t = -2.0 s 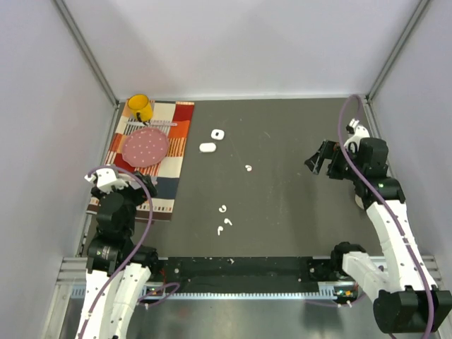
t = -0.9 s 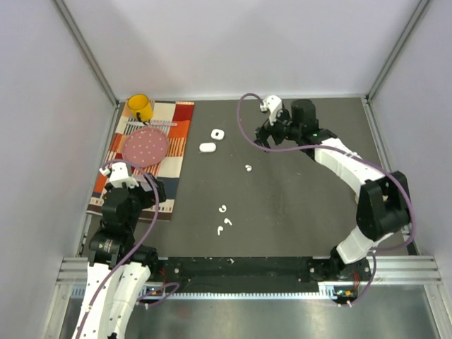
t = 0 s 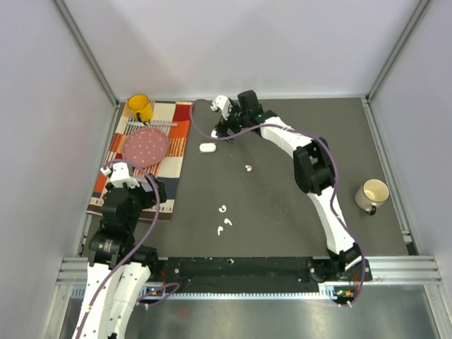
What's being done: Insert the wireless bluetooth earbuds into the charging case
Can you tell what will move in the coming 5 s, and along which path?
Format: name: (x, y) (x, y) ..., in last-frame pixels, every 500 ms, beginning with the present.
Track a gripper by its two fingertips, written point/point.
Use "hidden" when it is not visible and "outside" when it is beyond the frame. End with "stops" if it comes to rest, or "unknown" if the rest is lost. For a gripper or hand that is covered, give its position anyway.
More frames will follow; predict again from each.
white charging case with dark spot: (218, 134) (218, 134) (218, 134) (217, 133) (216, 132) (216, 132) (216, 132) (216, 132) (216, 132) (219, 136) (238, 167)
robot's left gripper: (138, 188)/(162, 182) (137, 188)/(161, 182) (137, 188)/(161, 182) (137, 188)/(161, 182) (152, 167)/(175, 163) (184, 121)/(204, 117) (200, 129)/(219, 126) (205, 132)/(222, 127) (206, 134)/(222, 131) (213, 137)/(224, 136) (226, 138)/(239, 139)
robot's right gripper: (218, 138)/(225, 120) (219, 139)/(223, 124) (220, 141)/(223, 127) (220, 141)/(224, 127) (227, 117)/(241, 97) (258, 116)/(282, 105) (274, 152)/(296, 145) (275, 162)/(298, 155) (275, 164)/(298, 157) (279, 162)/(303, 156) (299, 158)/(325, 161)

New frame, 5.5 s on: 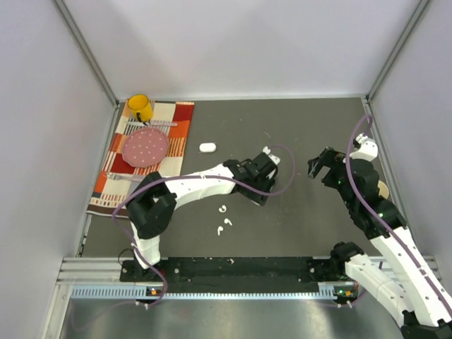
white charging case with dark spot: (257, 199) (258, 204) (259, 208) (259, 211) (260, 211) (260, 211) (260, 210) (260, 210) (259, 209) (257, 204) (253, 194)
robot's left gripper: (251, 194)/(263, 200) (251, 204)/(262, 211) (253, 208)/(266, 214) (252, 208)/(267, 216) (245, 196)/(266, 208) (215, 179)/(239, 186) (198, 172)/(222, 175) (196, 177)/(220, 180) (195, 178)/(218, 180) (196, 179)/(219, 181) (204, 175)/(221, 175)
robot's right gripper: (311, 160)/(336, 168) (313, 164)/(338, 173) (314, 164)/(339, 173) (314, 166)/(339, 174) (312, 168)/(338, 174) (279, 196)/(296, 194) (264, 210)/(277, 202) (256, 218)/(266, 208) (257, 217)/(266, 208) (257, 214)/(264, 207) (250, 197)/(256, 188)

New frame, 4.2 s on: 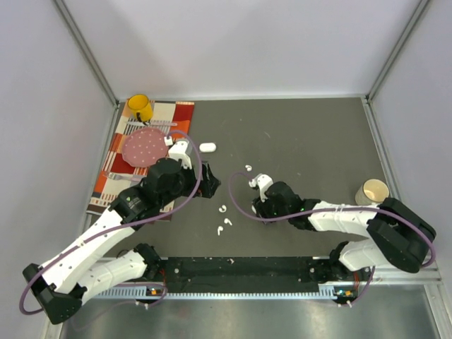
white charging case with dark spot: (259, 209) (255, 200) (251, 190) (249, 185) (250, 184) (251, 184) (251, 184) (251, 185) (251, 186) (236, 181) (216, 178)
robot's left gripper: (195, 179)/(218, 181) (198, 178)/(220, 179) (218, 177)/(231, 178) (228, 184)/(240, 184) (234, 187)/(246, 187) (240, 188)/(251, 188) (245, 186)/(252, 186) (249, 188)/(254, 188) (252, 189)/(254, 189) (238, 179)/(241, 181) (218, 177)/(221, 180)
robot's right gripper: (258, 214)/(265, 207) (254, 209)/(261, 203) (250, 197)/(255, 187) (249, 192)/(254, 182) (249, 191)/(254, 181) (250, 191)/(254, 180) (250, 191)/(255, 180) (250, 193)/(255, 182) (250, 193)/(255, 182) (248, 193)/(263, 169) (237, 177)/(254, 162)

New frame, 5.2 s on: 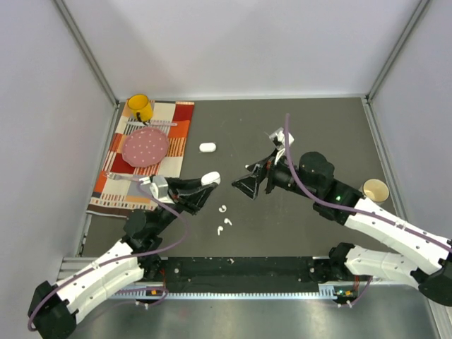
white charging case with dark spot: (210, 179) (211, 184) (215, 190) (217, 194) (210, 187) (212, 184) stops
robot's left gripper: (213, 178)/(216, 182) (214, 183)/(217, 188) (219, 189)/(221, 195) (221, 196)/(222, 202) (213, 187)/(216, 193) (215, 185)/(218, 190) stops
robot's right gripper: (232, 182)/(247, 168) (222, 187)/(235, 174) (219, 186)/(231, 174) (215, 175)/(230, 165) (229, 167)/(238, 165) (219, 182)/(225, 184) (215, 182)/(217, 184) (213, 184)/(216, 187) (215, 185)/(216, 186) stops

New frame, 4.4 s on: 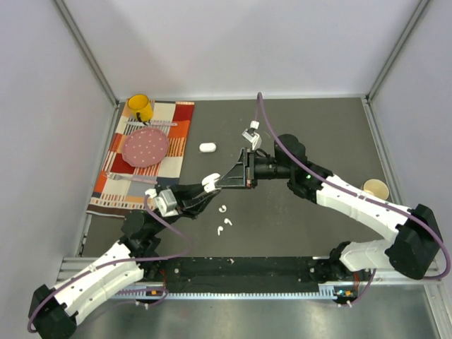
white charging case with dark spot: (211, 183) (211, 182) (210, 180) (210, 179) (211, 178) (211, 179) (198, 177) (190, 179) (192, 184) (190, 184) (188, 184)
robot's left gripper: (215, 183)/(219, 188) (215, 183)/(218, 188) (213, 181)/(217, 188) (211, 180)/(215, 186) (213, 179)/(217, 186) (214, 180)/(218, 186) (203, 178)/(208, 183) (191, 180)/(196, 185) (194, 185)/(199, 190) (190, 186)/(195, 190) (187, 187)/(193, 190)
robot's right gripper: (217, 185)/(219, 185) (218, 184)/(219, 185) (216, 183)/(218, 184) (216, 182)/(218, 182) (217, 181)/(219, 181) (217, 182)/(219, 182) (216, 183)/(225, 184) (234, 184)/(243, 183) (239, 209)/(246, 206) (230, 215)/(236, 212) (226, 220)/(231, 217)

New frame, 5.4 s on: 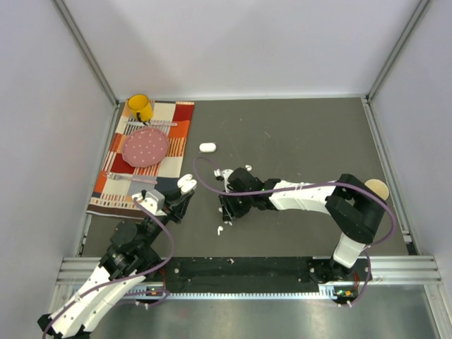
white stemmed earbud: (227, 222) (227, 222) (227, 222) (227, 222) (229, 221) (236, 216) stops
robot's right gripper: (224, 219)/(229, 215) (225, 221)/(230, 217) (225, 221)/(230, 217) (224, 220)/(228, 218) (226, 219)/(228, 217) (234, 213)/(237, 212) (233, 211)/(243, 208) (235, 189)/(258, 181) (238, 201)/(253, 195) (238, 214)/(249, 209) (233, 214)/(243, 209)

